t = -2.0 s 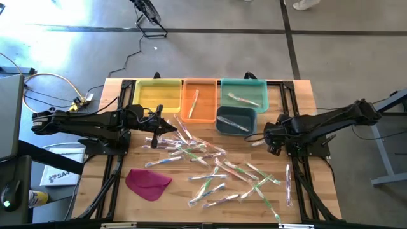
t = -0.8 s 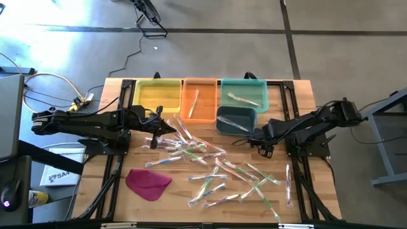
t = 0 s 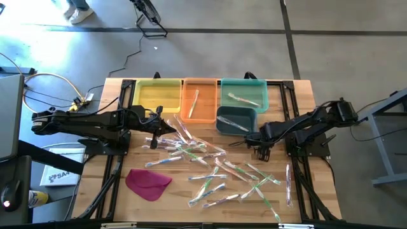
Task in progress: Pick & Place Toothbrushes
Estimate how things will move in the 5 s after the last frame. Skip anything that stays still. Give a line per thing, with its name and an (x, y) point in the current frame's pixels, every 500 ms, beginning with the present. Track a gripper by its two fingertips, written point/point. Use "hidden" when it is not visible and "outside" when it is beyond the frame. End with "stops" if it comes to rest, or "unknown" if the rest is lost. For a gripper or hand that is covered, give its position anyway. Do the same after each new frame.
wrapped dark toothbrush: (267, 142) (265, 146) (260, 147) (256, 148) (251, 147) (244, 134) (237, 120) (232, 114) (232, 114) (232, 115) (232, 118)
robot's right gripper: (263, 149)/(265, 141) (261, 151)/(262, 144) (257, 151)/(258, 149) (257, 151)/(257, 151) (251, 147)/(251, 147) (243, 134)/(243, 134) (236, 118)/(236, 118) (229, 111)/(230, 111) (229, 110)/(229, 110) (232, 113)/(232, 113) (231, 116)/(231, 116)

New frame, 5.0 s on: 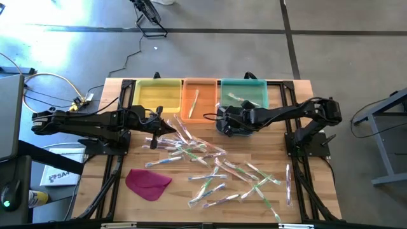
robot's right gripper: (231, 116)/(231, 116) (232, 117)/(232, 117) (231, 119)/(234, 115) (232, 118)/(233, 115) (233, 131)/(233, 131) (237, 146)/(237, 146) (243, 151)/(243, 151) (251, 151)/(251, 151) (261, 167)/(261, 167) (262, 169)/(263, 169) (262, 169)/(266, 165)

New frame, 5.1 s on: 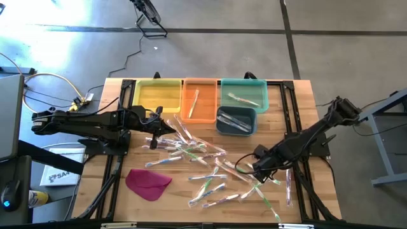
wrapped green toothbrush: (263, 173) (263, 173) (263, 173) (263, 173) (263, 172) (263, 172) (259, 166) (248, 149) (236, 137) (226, 127) (218, 119)
robot's left gripper: (176, 132)/(176, 132) (176, 132)/(176, 132) (176, 132)/(176, 132) (176, 131)/(176, 131) (176, 132)/(176, 132) (176, 132)/(176, 132) (176, 132)/(176, 132) (177, 130)/(177, 130) (179, 120)/(179, 120) (177, 108)/(177, 108) (178, 102)/(178, 102)
robot's right gripper: (263, 171)/(267, 166) (263, 173)/(266, 170) (265, 176)/(268, 173) (264, 178)/(267, 175) (264, 177)/(266, 175) (265, 176)/(265, 176) (260, 171)/(260, 170) (250, 154)/(250, 153) (235, 138)/(236, 137) (224, 123)/(225, 122) (212, 114)/(213, 113)

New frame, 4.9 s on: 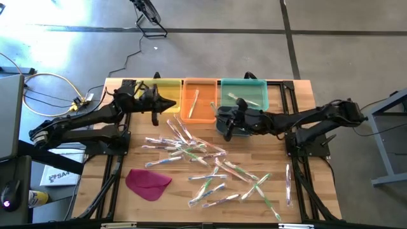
wrapped green toothbrush: (219, 119) (216, 117) (212, 116) (209, 114) stops
robot's left gripper: (176, 103)/(176, 103) (184, 100)/(184, 100) (187, 103)/(187, 107) (190, 106)/(189, 114) (194, 106)/(194, 114) (205, 106)/(205, 113) (211, 109)/(210, 116) stops
robot's right gripper: (215, 115)/(216, 114) (207, 114)/(207, 113) stops

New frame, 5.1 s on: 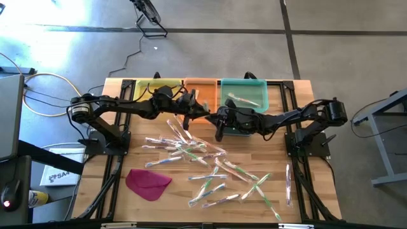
wrapped green toothbrush: (209, 115) (208, 114) (202, 102) (196, 89) (197, 93) (198, 97) (201, 100) (204, 104) stops
robot's left gripper: (211, 112)/(210, 114) (210, 113)/(210, 114) (205, 98)/(205, 99) (194, 84)/(195, 84) (197, 90)/(198, 91) (201, 95)/(201, 95) (200, 96)/(201, 97) (199, 95)/(201, 97) (202, 95)/(204, 97) (205, 99)/(205, 99) (205, 101)/(205, 101)
robot's right gripper: (206, 117)/(206, 116) (205, 122)/(208, 114) (221, 126)/(224, 116) (222, 135)/(224, 124) (221, 134)/(224, 124) (221, 134)/(224, 124) (221, 134)/(224, 124) (221, 134)/(224, 124) (221, 134)/(224, 124) (221, 134)/(224, 124) (221, 131)/(225, 120)

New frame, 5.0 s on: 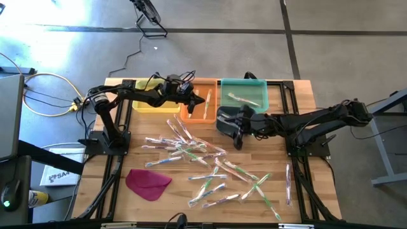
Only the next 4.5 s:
robot's left gripper: (205, 101)/(205, 101) (201, 105)/(201, 105) (186, 116)/(186, 116) (176, 121)/(176, 121) (174, 133)/(174, 133) (173, 139)/(173, 139) (161, 137)/(161, 137) (159, 145)/(159, 145) (157, 146)/(157, 148) (155, 146)/(155, 150)

